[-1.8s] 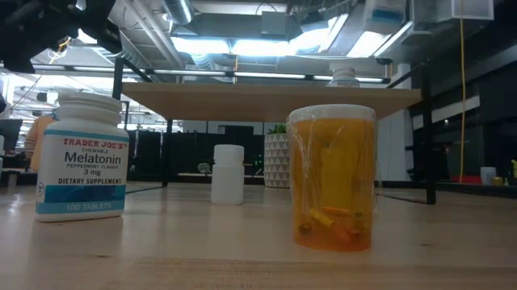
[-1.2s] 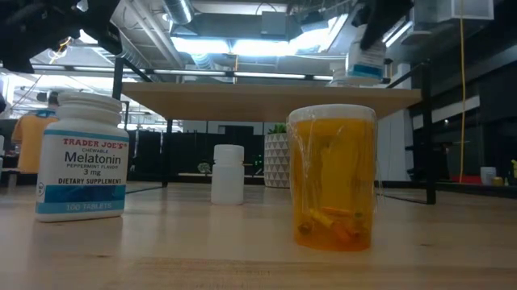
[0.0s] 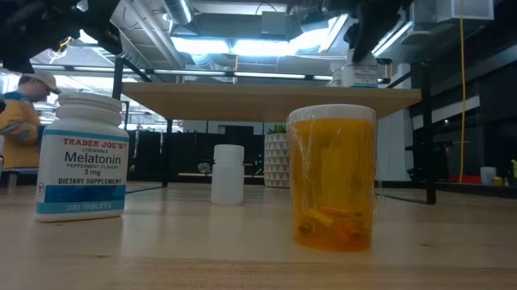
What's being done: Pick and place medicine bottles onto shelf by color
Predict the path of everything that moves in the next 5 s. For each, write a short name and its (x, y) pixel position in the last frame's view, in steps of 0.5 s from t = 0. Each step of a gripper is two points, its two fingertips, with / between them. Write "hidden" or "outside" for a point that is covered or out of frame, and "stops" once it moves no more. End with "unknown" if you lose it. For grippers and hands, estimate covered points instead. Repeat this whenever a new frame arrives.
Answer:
white melatonin bottle with blue label: (83, 159) (83, 159) (83, 159) (83, 159) (83, 159) (83, 159) (83, 159) (190, 161) (280, 165) stops
robot's left gripper: outside outside outside outside outside (13, 83)/outside (41, 173)/(11, 175) (170, 171)/(160, 169) (249, 139)/(245, 136) (136, 55)/(116, 48) outside
robot's right gripper: (350, 65)/(344, 74) outside/(332, 5) outside outside outside outside outside outside outside outside outside

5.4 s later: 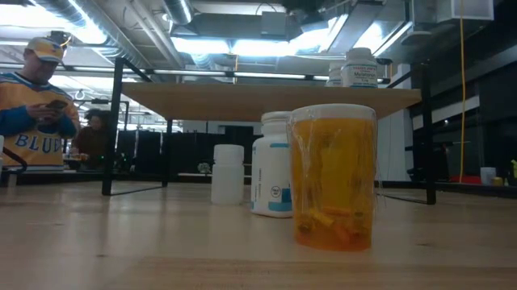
white melatonin bottle with blue label: (280, 165) (280, 165) (280, 165) (280, 165) (285, 148) (292, 127) hidden hidden (381, 43) (372, 58) (372, 60)
robot's right gripper: outside/(283, 20) (288, 110)/(265, 115) (287, 110)/(263, 116) (292, 137)/(260, 137) (292, 171)/(258, 161) (293, 155)/(277, 154) outside outside/(401, 7) (380, 51)/(374, 57) (372, 53)/(367, 61) (375, 54)/(368, 62)

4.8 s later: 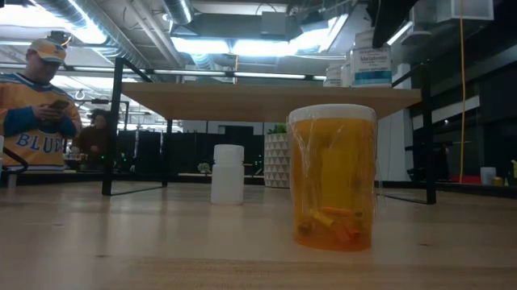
robot's left gripper: outside outside outside outside outside outside (238, 15)/(240, 7) (288, 68)/(289, 67) (305, 84)/(305, 84) (314, 100)/(314, 100) (321, 94)/(321, 94)
robot's right gripper: (372, 53)/(367, 61) (381, 57)/(372, 63) (377, 25)/(371, 36) (306, 8)/(309, 14) (294, 63)/(296, 67) outside outside outside outside stops

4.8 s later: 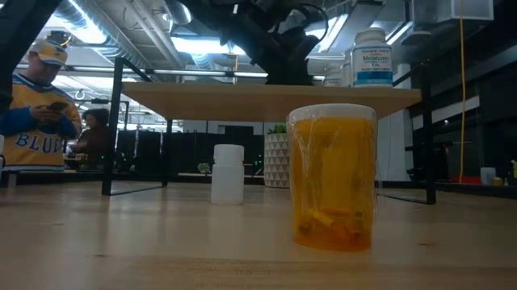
white melatonin bottle with blue label: (372, 60) (372, 60) (372, 60) (372, 60) (372, 60) (372, 60) (372, 60) (372, 60) (372, 60) (367, 63) (362, 66)
robot's left gripper: (316, 98)/(316, 98) (324, 94)/(324, 94) (309, 92)/(309, 92) (316, 83)/(316, 83) (323, 80)/(323, 80) (329, 78)/(329, 78) (304, 66)/(304, 66) (241, 17)/(241, 17) (126, 0)/(126, 0) outside outside
robot's right gripper: outside outside outside outside outside outside outside outside/(395, 6) (393, 48)/(387, 61) (380, 66)/(379, 74) (366, 75)/(367, 79)

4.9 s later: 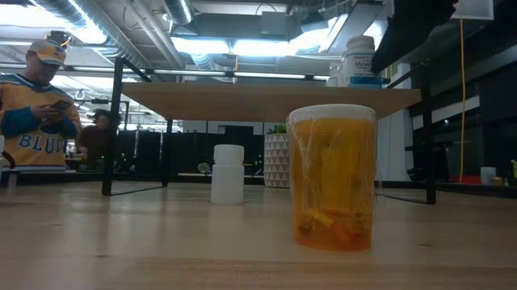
robot's left gripper: outside (70, 6)/(70, 6) (76, 0)/(76, 0) (76, 0)/(76, 0) (86, 0)/(86, 0) outside (100, 1)/(100, 1) (105, 7)/(105, 7) stops
robot's right gripper: (368, 72)/(369, 77) (362, 80)/(364, 83) outside/(413, 3) outside outside outside outside outside outside outside outside

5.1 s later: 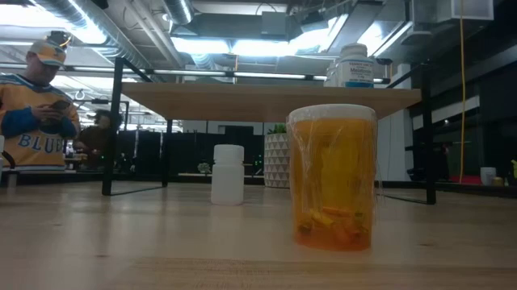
robot's right gripper: outside outside outside outside (283, 22)/(284, 31) (288, 69)/(290, 76) (290, 83)/(291, 88) (288, 77)/(290, 83) outside/(294, 0) outside outside/(296, 30)

